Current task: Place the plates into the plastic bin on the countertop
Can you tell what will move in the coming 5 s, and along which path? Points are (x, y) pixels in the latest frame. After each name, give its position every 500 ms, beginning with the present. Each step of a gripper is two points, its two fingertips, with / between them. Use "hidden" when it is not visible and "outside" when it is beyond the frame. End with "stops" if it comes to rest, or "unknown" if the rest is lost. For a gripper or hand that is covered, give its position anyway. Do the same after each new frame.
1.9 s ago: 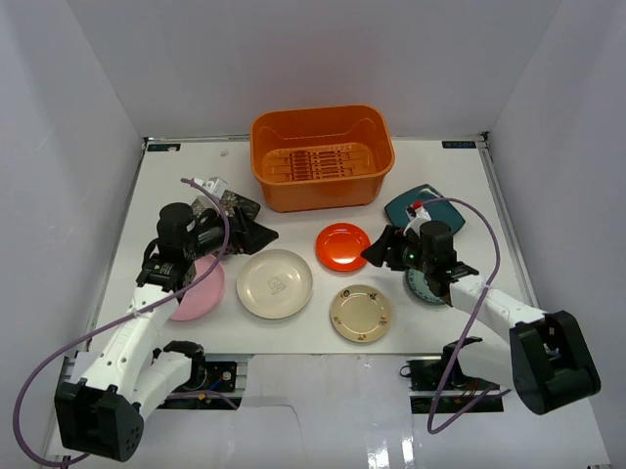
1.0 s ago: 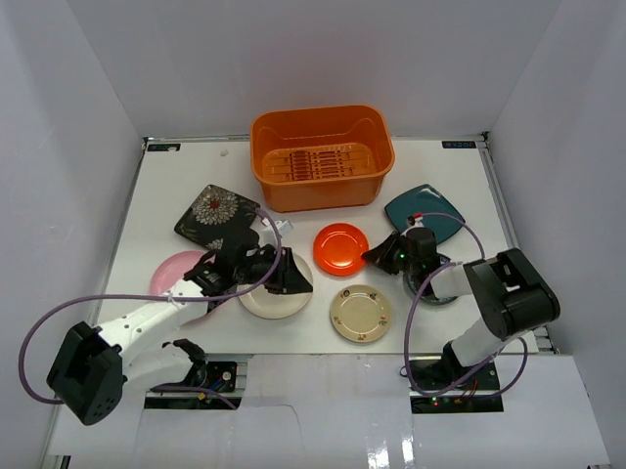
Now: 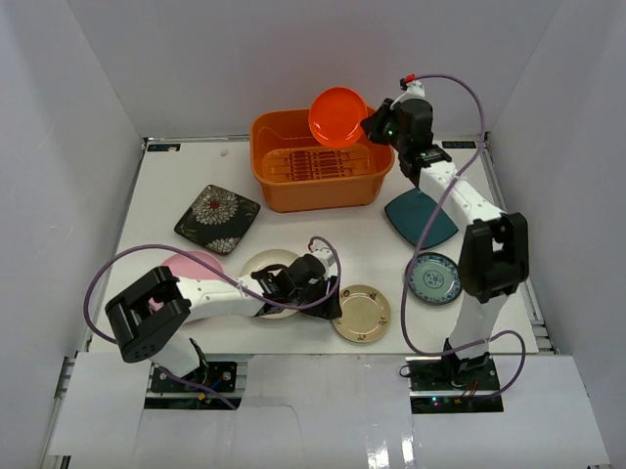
red round plate: (338, 117) (334, 171) (335, 174) (335, 174) (335, 174) (335, 174) hidden hidden hidden hidden hidden
small beige patterned plate: (360, 313) (360, 313) (366, 316) (355, 206) (311, 142) (326, 174) (332, 173) stops
blue patterned round plate: (433, 278) (433, 278) (433, 278) (433, 278) (432, 278) (417, 266) (406, 230) (352, 167) (338, 168) (323, 169) (322, 170)
pink round plate: (188, 285) (188, 285) (188, 285) (188, 285) (188, 285) (188, 285) (188, 285) (187, 285) (176, 277) (164, 270) (161, 269)
robot's left gripper: (324, 308)/(341, 314) (334, 305)/(345, 308) (343, 301)/(343, 301) (329, 191)/(329, 191) (285, 144)/(285, 144) (281, 167)/(300, 159) (258, 145)/(283, 135) (216, 219)/(239, 204) (167, 251)/(180, 227) (173, 243)/(183, 221) (175, 236)/(186, 220)
robot's right gripper: (364, 122)/(364, 122) (341, 152)/(356, 154) (401, 195)/(407, 197) (454, 253)/(470, 271) (450, 269)/(463, 285) (442, 279)/(442, 279) (433, 254)/(433, 254) (377, 149)/(377, 149) (351, 139)/(351, 139) (334, 142)/(355, 146) (308, 224)/(325, 220)

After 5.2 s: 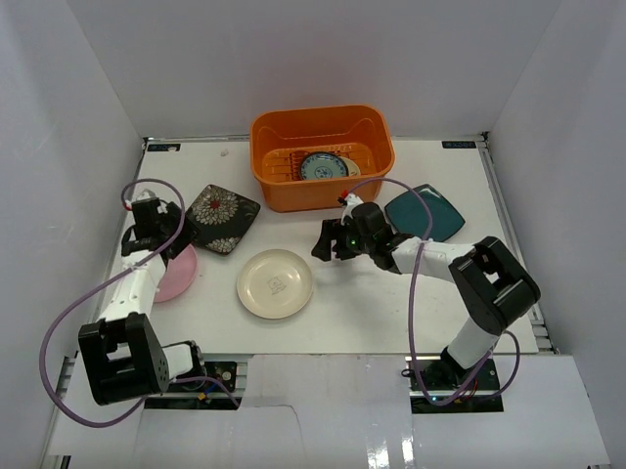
large cream plate: (275, 283) (281, 278) (293, 267) (327, 142) (327, 153) (334, 166) (341, 164) (350, 164) stops
pink round plate: (160, 269) (162, 274) (164, 282) (167, 280) (208, 202) (288, 136) (312, 146) (295, 161) stops
teal square plate: (424, 216) (424, 216) (424, 216) (424, 216) (424, 216) (424, 216) (424, 216) (424, 216) (424, 216) (424, 215) (430, 203)
robot's left gripper: (185, 243)/(199, 229) (192, 273)/(207, 263) (194, 265)/(198, 263) (198, 258)/(198, 258) (232, 178)/(232, 178) (324, 119)/(324, 119) (347, 146)/(350, 146) (330, 121)/(360, 125) (226, 229)/(255, 218) (206, 273)/(224, 250) (216, 263)/(228, 240)
robot's right gripper: (311, 252)/(330, 248) (313, 271)/(318, 270) (327, 252)/(327, 252) (364, 142)/(364, 142) (359, 151)/(361, 151) (369, 143)/(372, 143) (383, 210)/(387, 210) (397, 234)/(415, 244) (424, 248)/(432, 264) (418, 238)/(417, 246) (424, 240)/(424, 241)

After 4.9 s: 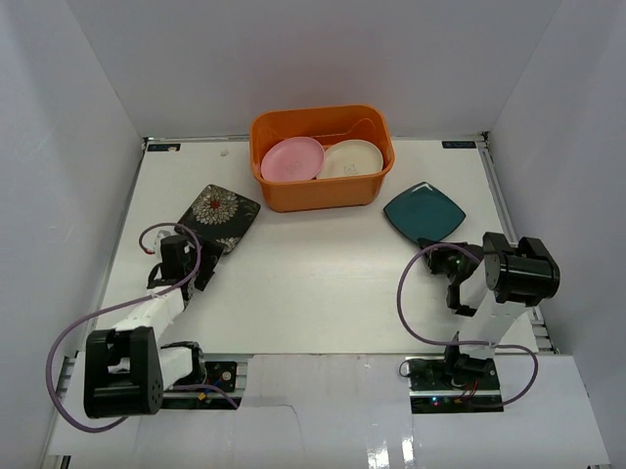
teal square plate: (424, 214) (445, 177) (349, 107) (322, 139) (299, 161) stops
black floral square plate: (217, 219) (217, 219) (218, 217) (220, 220) (214, 207) (237, 173) (309, 138) (316, 153) stops
robot's left gripper: (213, 270)/(225, 246) (218, 255)/(226, 236) (218, 247)/(220, 241) (216, 248)/(217, 247) (207, 238)/(208, 237) (199, 203)/(200, 202) (277, 153)/(278, 153) (292, 168)/(293, 167) (290, 162)/(310, 147) (262, 130)/(287, 124) (230, 221)/(256, 225)
robot's right gripper: (421, 239)/(421, 239) (439, 210)/(439, 211) (369, 138)/(369, 139) (340, 155)/(340, 156) (329, 150)/(341, 157) (335, 139)/(358, 145) (372, 156)/(374, 156) (385, 211)/(389, 211) (380, 214)/(401, 214) (388, 205)/(416, 205) (424, 204)/(456, 205)

